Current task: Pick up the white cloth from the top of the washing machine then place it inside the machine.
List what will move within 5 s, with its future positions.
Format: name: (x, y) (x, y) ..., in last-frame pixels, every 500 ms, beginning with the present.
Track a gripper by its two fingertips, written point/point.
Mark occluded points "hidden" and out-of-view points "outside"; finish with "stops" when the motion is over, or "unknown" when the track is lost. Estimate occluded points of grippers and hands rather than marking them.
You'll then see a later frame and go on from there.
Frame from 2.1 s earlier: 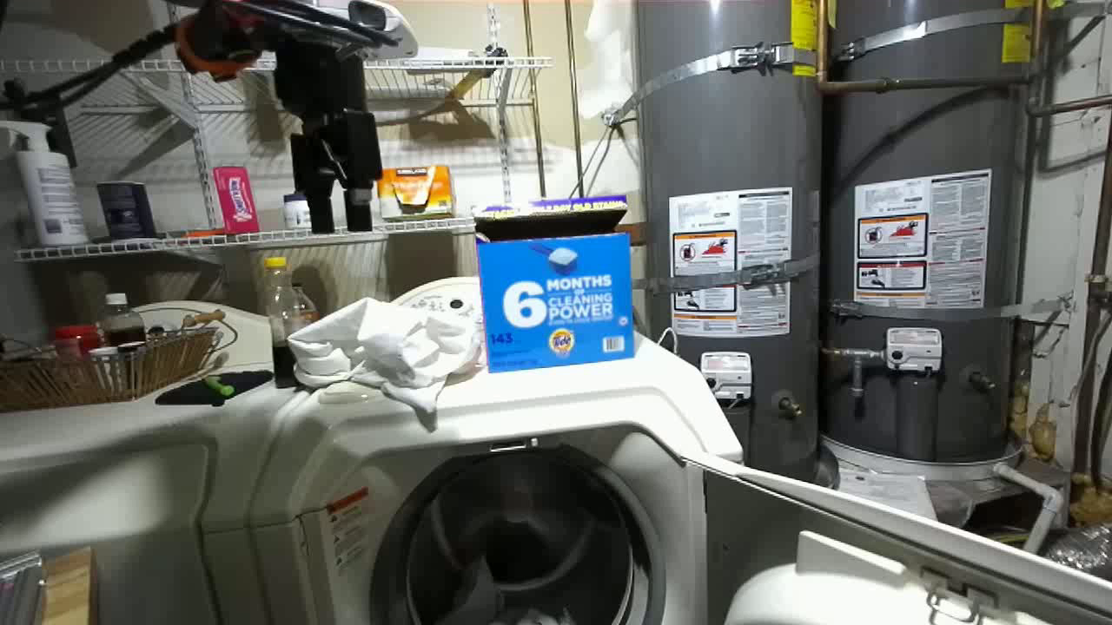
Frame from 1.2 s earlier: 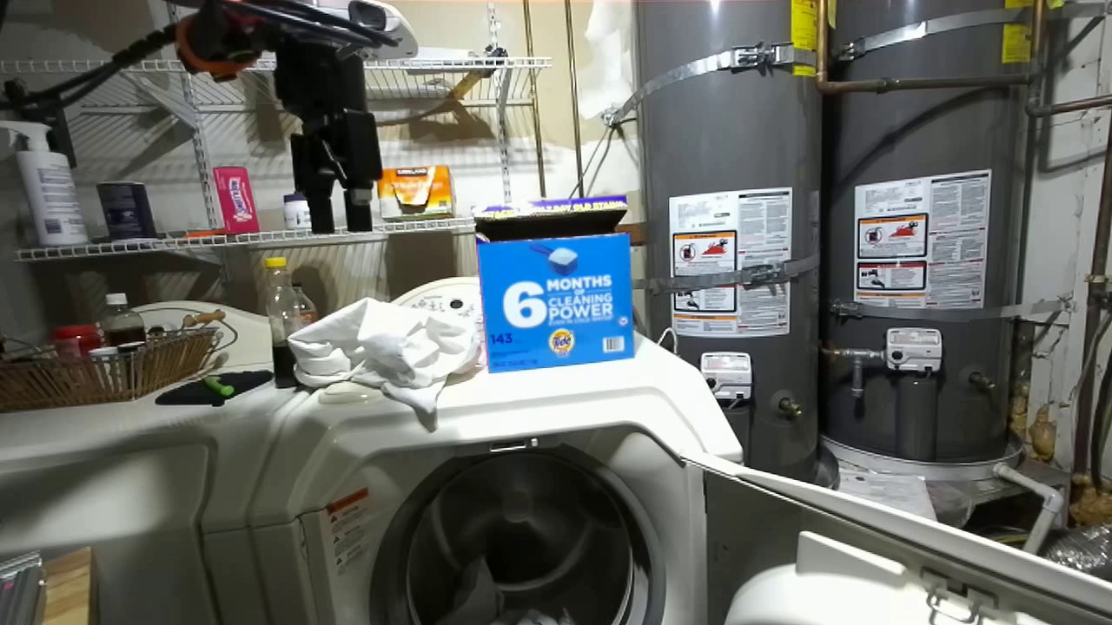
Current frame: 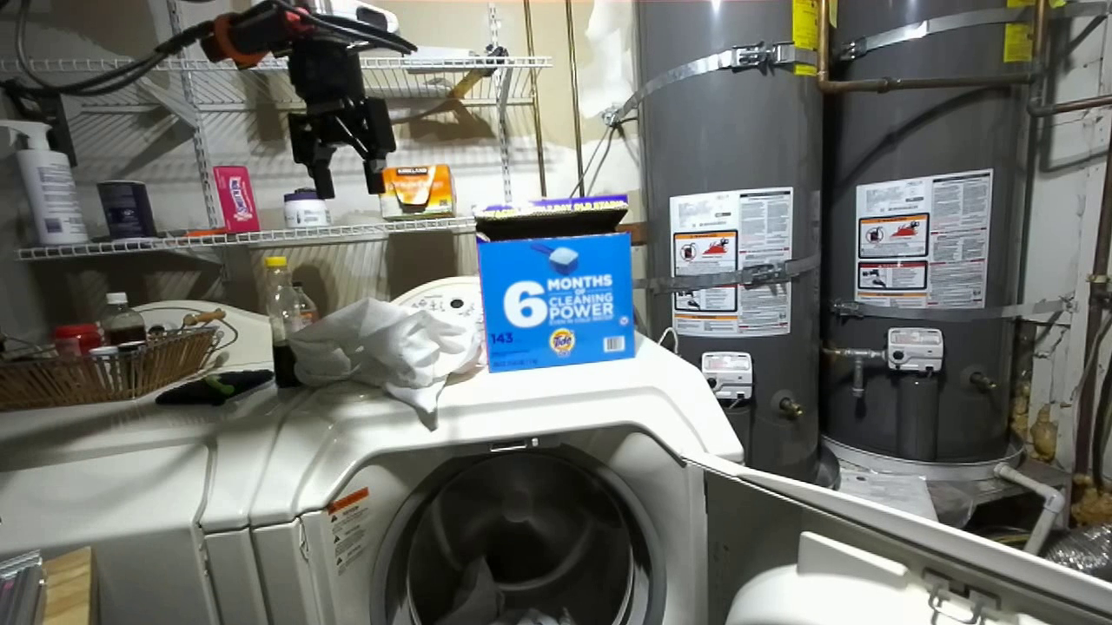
gripper: (377, 193)/(331, 199) (379, 193)/(334, 199) (387, 229)/(342, 228) (386, 289)/(348, 279) (405, 330)/(376, 318) (429, 327)/(399, 317) (405, 338)/(369, 327) (387, 367)/(348, 355) (390, 370)/(351, 361) (396, 370)/(369, 372) (392, 367)/(383, 368)

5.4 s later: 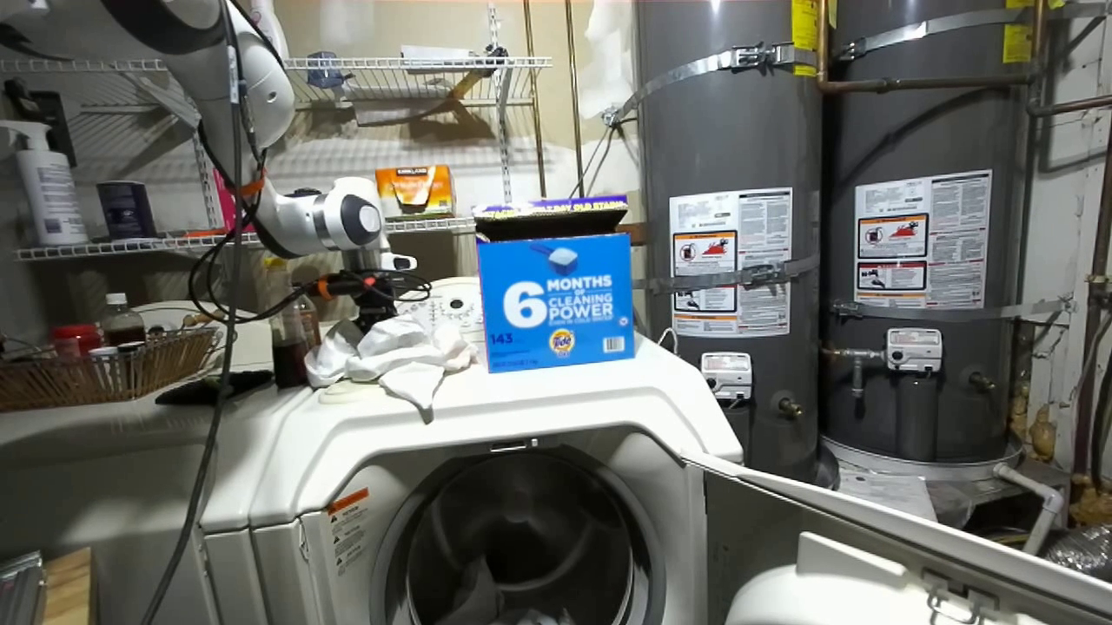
white cloth: (389, 356) (368, 362) (344, 397) (332, 421) (349, 441) (424, 496) (508, 527) (528, 542) (530, 552) (527, 554) (535, 562)
gripper: (392, 364)/(385, 364) (367, 359)/(362, 357) (339, 371)/(337, 368) (325, 382)/(324, 378) (345, 395)/(344, 390) (412, 447)/(411, 440) (497, 472)/(495, 463) (517, 504)/(514, 495) (522, 513)/(519, 505) (520, 515)/(516, 506) (530, 531)/(526, 523)

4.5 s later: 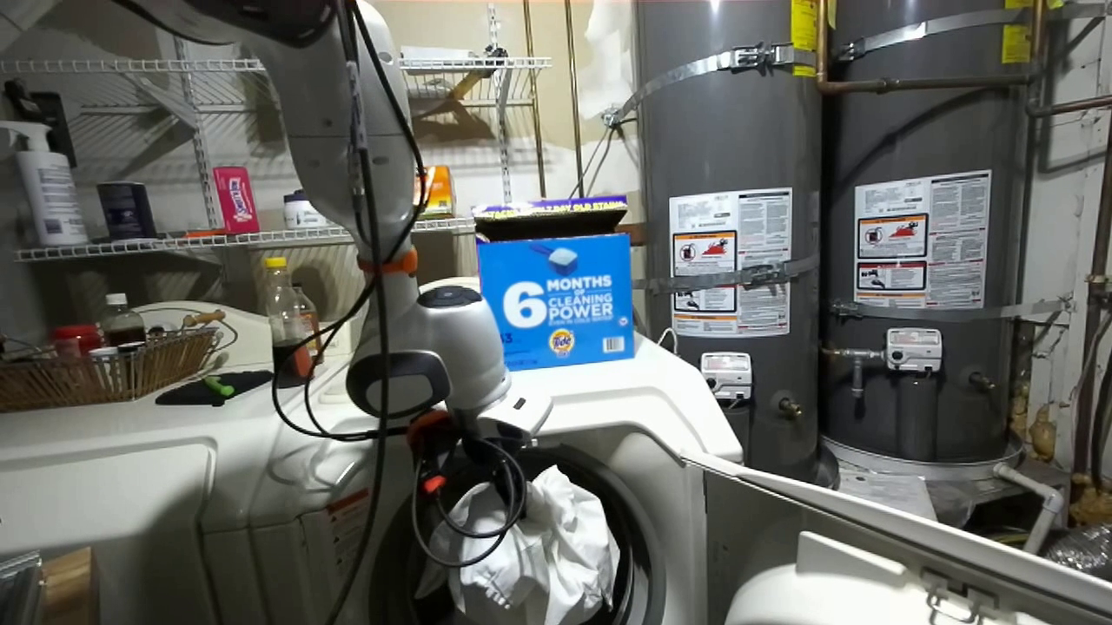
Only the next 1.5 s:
white cloth: (526, 554) (535, 562) (507, 582) (524, 573)
gripper: (519, 515)/(516, 507) (531, 530)/(527, 522) (512, 557)/(509, 548) (532, 551)/(530, 542)

